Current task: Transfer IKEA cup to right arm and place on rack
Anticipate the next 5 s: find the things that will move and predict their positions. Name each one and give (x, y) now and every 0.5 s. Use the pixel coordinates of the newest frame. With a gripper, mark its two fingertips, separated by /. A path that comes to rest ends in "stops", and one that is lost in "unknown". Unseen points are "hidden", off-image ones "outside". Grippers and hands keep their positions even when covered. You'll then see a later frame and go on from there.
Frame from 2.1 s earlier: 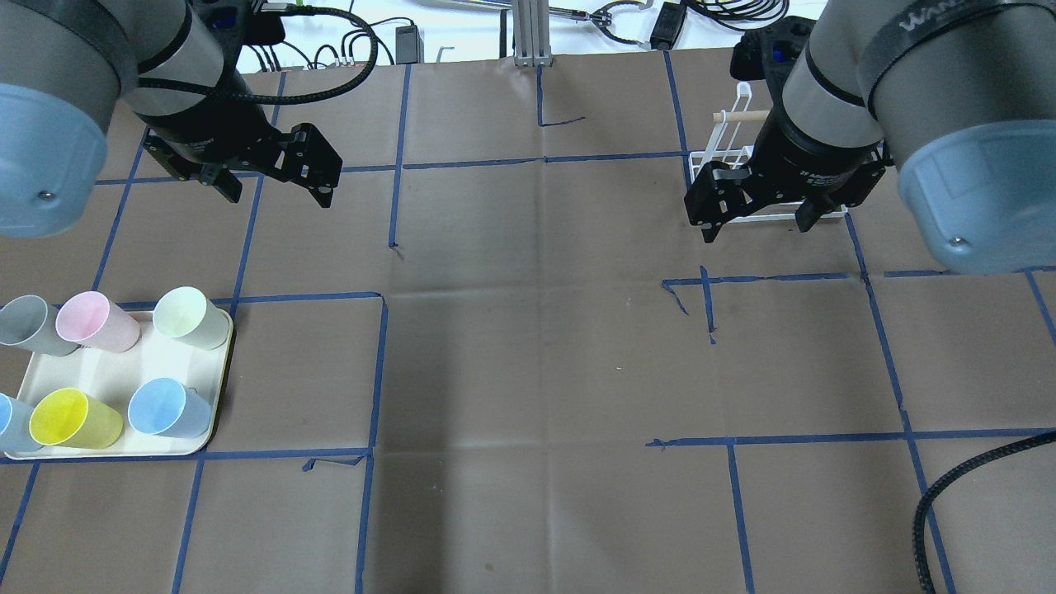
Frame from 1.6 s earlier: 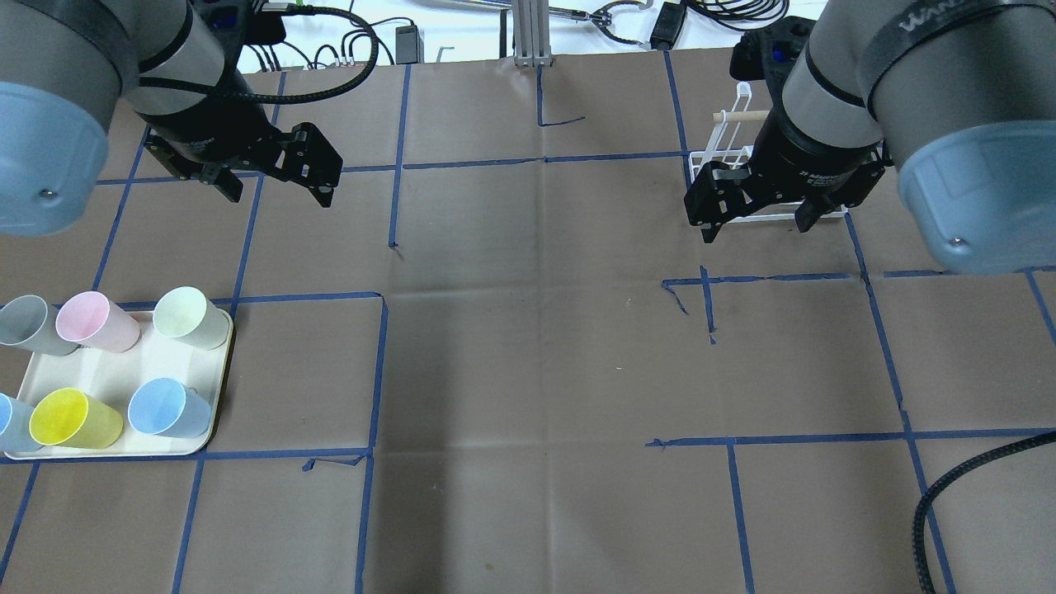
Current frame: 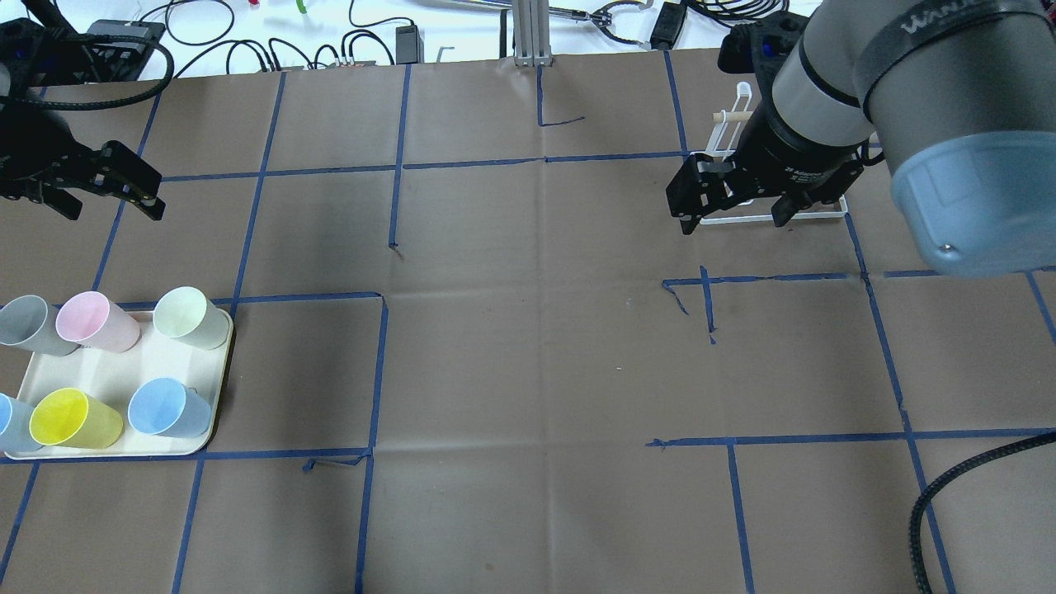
pale green cup: (191, 318) (191, 318) (191, 318) (191, 318) (191, 319) (188, 320) (168, 318) (135, 275) (189, 201) (267, 124) (379, 86)
robot's left gripper: (83, 214)/(160, 214) (113, 256)/(183, 255) (158, 297)/(221, 296) (170, 318)/(229, 315) (174, 321)/(232, 318) (189, 327)/(217, 326) (188, 320)/(190, 320) (154, 275)/(155, 275) (167, 201)/(169, 201) (267, 119)/(268, 119) (383, 79)/(384, 79)
robot's right gripper: (687, 227)/(770, 222) (647, 198)/(725, 205) (606, 176)/(675, 200) (580, 138)/(636, 180) (564, 140)/(606, 194) (568, 134)/(596, 196) (571, 135)/(594, 200) (571, 132)/(594, 197) (580, 120)/(602, 185) (586, 110)/(608, 175) (586, 110)/(608, 175)

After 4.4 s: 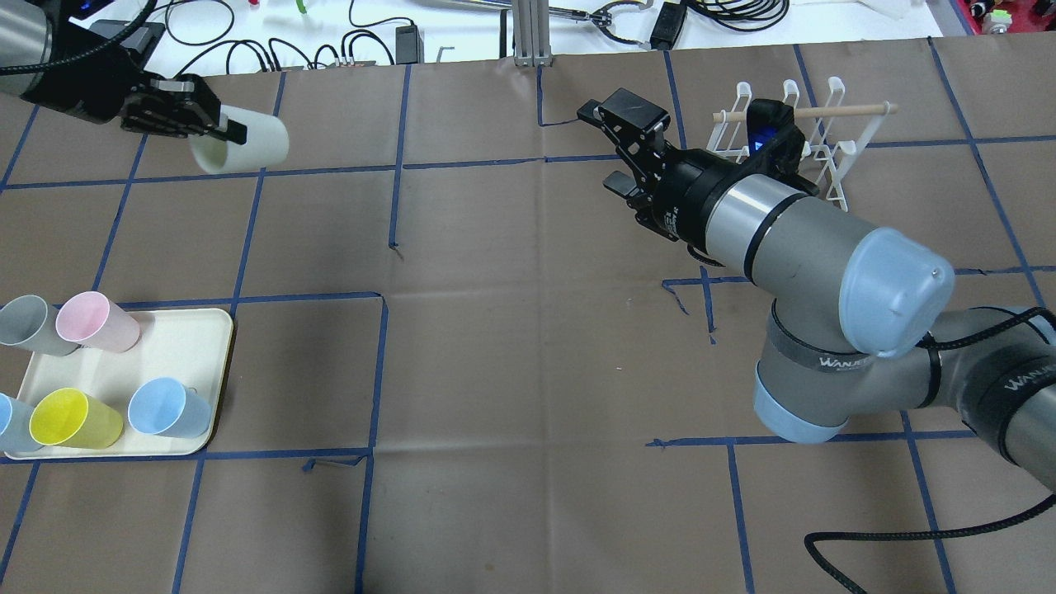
pale green cup: (239, 140) (362, 79) (441, 113) (492, 143) (512, 145) (522, 150) stops
robot's left gripper: (243, 139)/(244, 139) (362, 76)/(363, 76) (440, 133)/(441, 133) (487, 170)/(489, 171) (510, 173)/(511, 174) (521, 177)/(522, 178) stops
robot's right gripper: (586, 110)/(608, 175) (586, 110)/(608, 175) (585, 112)/(608, 176) (587, 117)/(608, 181) (586, 125)/(604, 191) (573, 121)/(592, 187) (545, 119)/(568, 183) (534, 110)/(557, 174) (530, 114)/(552, 170) (527, 121)/(545, 166) (524, 117)/(542, 161)

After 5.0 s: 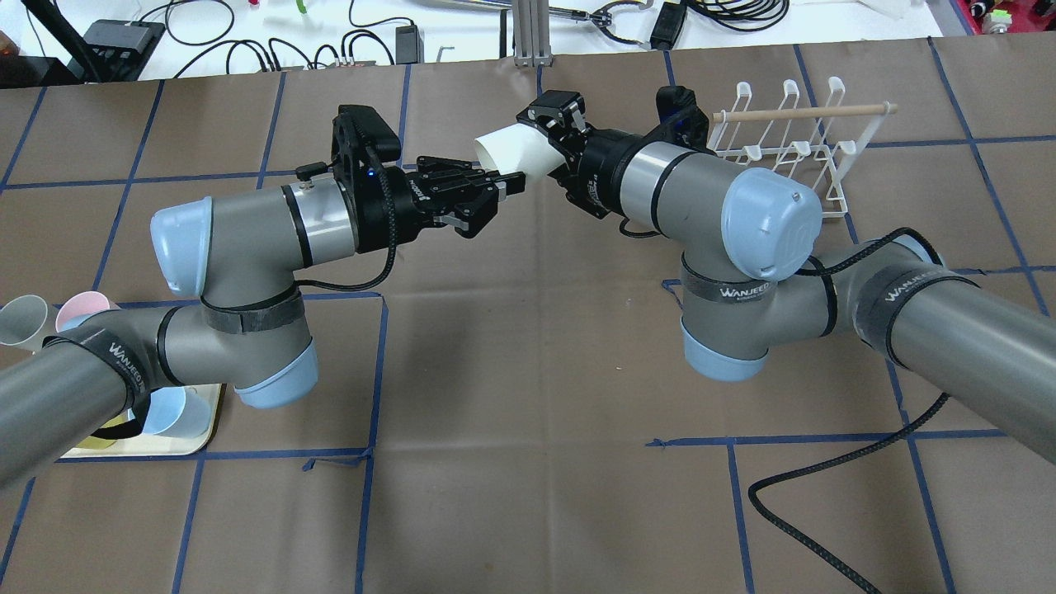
pale green cup: (521, 152) (520, 148) (522, 145) (576, 117) (629, 89) (684, 60) (745, 31) (762, 30) (770, 39) (761, 56) (749, 69)
robot's left gripper: (521, 176)/(523, 178) (505, 164)/(524, 180) (472, 148)/(513, 181) (406, 129)/(448, 157) (339, 124)/(389, 139) (325, 133)/(388, 134) (296, 169)/(370, 168) (258, 197)/(338, 196) (196, 206)/(275, 202) (90, 273)/(165, 268) (82, 341)/(151, 336)
robot's right gripper: (524, 117)/(542, 162) (524, 113)/(542, 158) (526, 107)/(544, 152) (550, 80)/(568, 126) (613, 37)/(638, 76) (681, 16)/(723, 35) outside outside (756, 3)/outside (750, 20)/(796, 15) (736, 33)/(781, 29)

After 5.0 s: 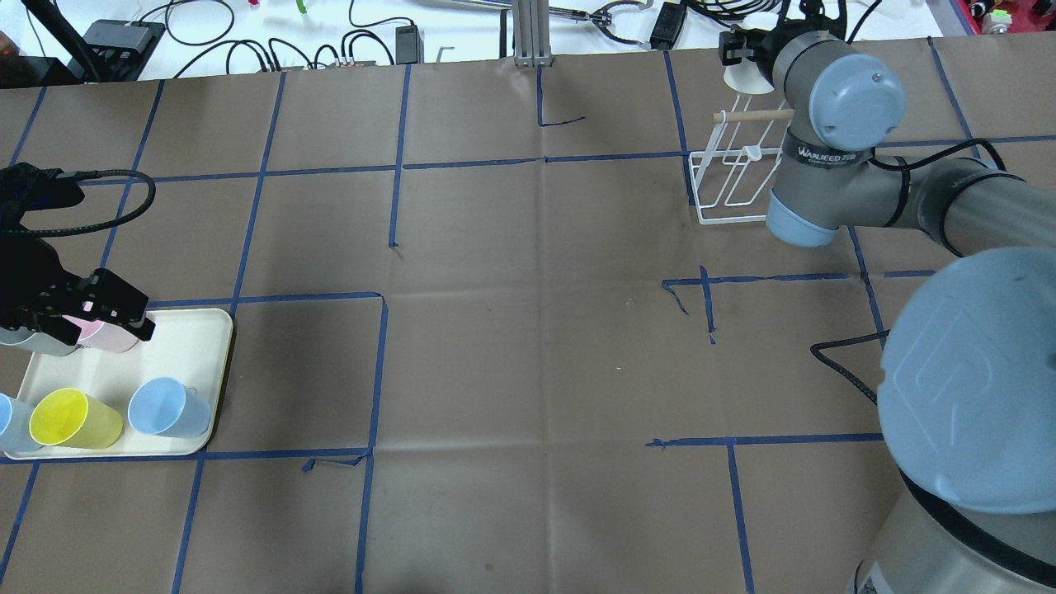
pale green cup: (749, 68) (743, 90) (737, 111) stops
light blue cup: (168, 409) (168, 409) (168, 409) (168, 409) (168, 409) (167, 407) (161, 393) (164, 296) (185, 171) (249, 101) (356, 88)
robot's left gripper: (80, 337)/(150, 332) (101, 376)/(169, 371) (134, 396)/(198, 392) (154, 407)/(214, 404) (145, 413)/(206, 411) (170, 410)/(198, 409) (184, 389)/(185, 389) (147, 295)/(148, 295) (161, 158)/(162, 158) (249, 60)/(250, 60) (374, 52)/(375, 53)
robot's right gripper: (736, 31)/(782, 27) (731, 54)/(776, 50) (727, 61)/(777, 58) (723, 60)/(785, 58) (724, 38)/(788, 35) (722, 2)/(791, 7) (695, 2)/(753, 36) (647, 39)/(685, 96) (623, 46)/(647, 113) stops

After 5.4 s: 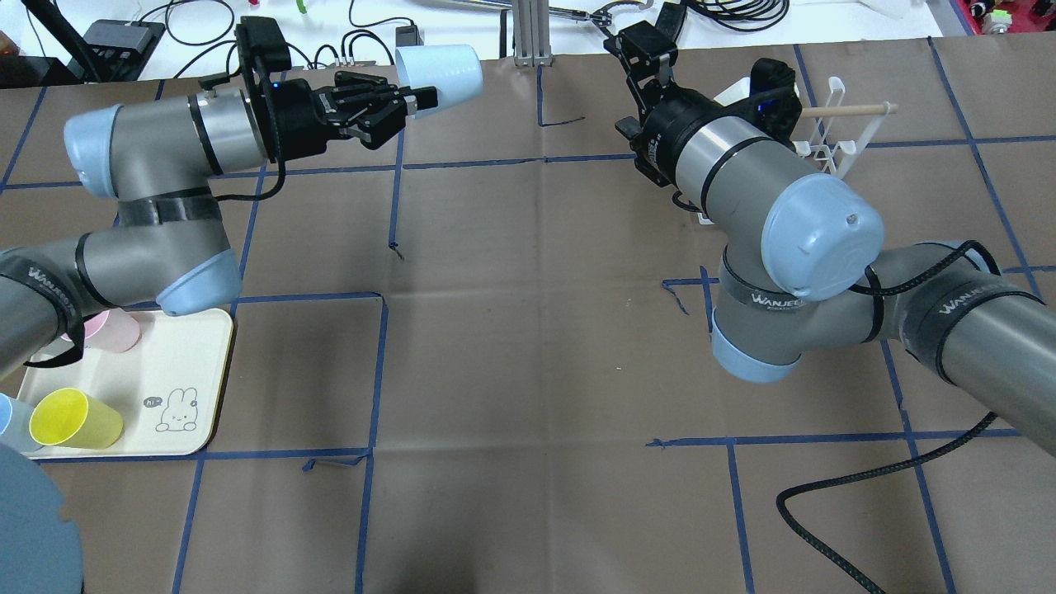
light blue cup: (439, 78) (487, 133) (498, 144) stops
robot's left gripper: (435, 92)/(436, 93) (485, 159)/(485, 160) (495, 168)/(496, 170) stops
robot's right gripper: (613, 44)/(623, 119) (585, 66)/(587, 143) (581, 103)/(583, 175) (567, 109)/(568, 182) (553, 104)/(555, 178) (548, 105)/(550, 179) (534, 102)/(535, 176) (519, 100)/(520, 173) (516, 96)/(518, 169) stops

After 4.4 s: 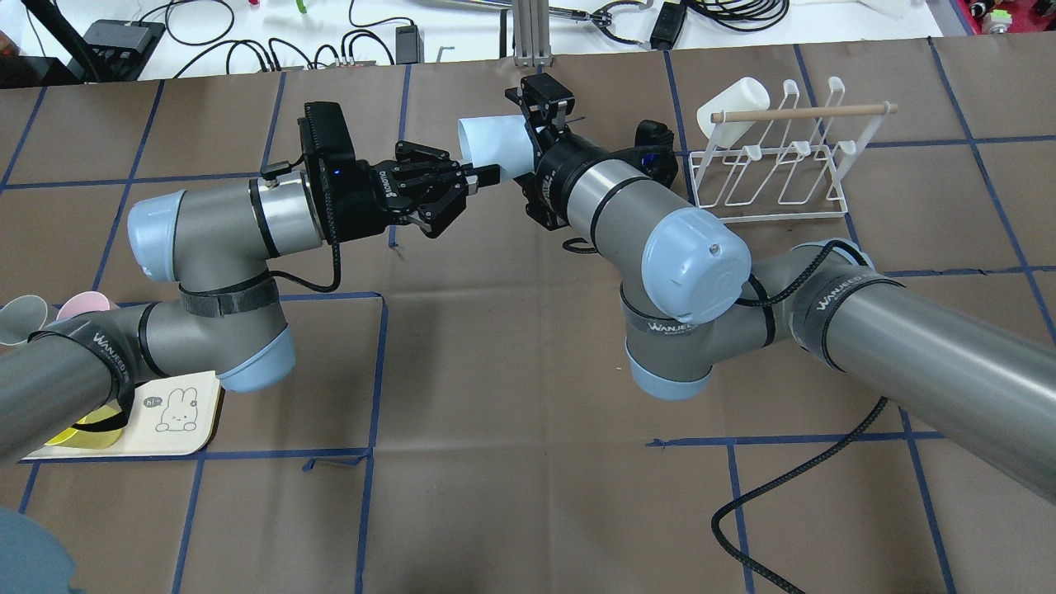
light blue cup: (502, 147) (502, 147) (502, 145) (500, 143) (499, 142) (503, 137) (552, 113) (643, 80) (739, 56) (825, 31) (856, 29)
robot's left gripper: (499, 169)/(500, 170) (499, 169)/(500, 171) (499, 169)/(500, 170) (496, 162)/(499, 167) (477, 145)/(496, 175) (398, 121)/(419, 156) (340, 102)/(361, 132) (312, 79)/(351, 92) (297, 87)/(352, 89) (253, 145)/(323, 147) (248, 192)/(327, 193)
robot's right gripper: (514, 95)/(517, 168) (512, 98)/(515, 168) (506, 108)/(508, 157) (505, 106)/(507, 155) (505, 105)/(507, 153) (505, 98)/(507, 143) (560, 69)/(562, 114) (637, 32)/(655, 68) (728, 7)/(764, 19) outside outside

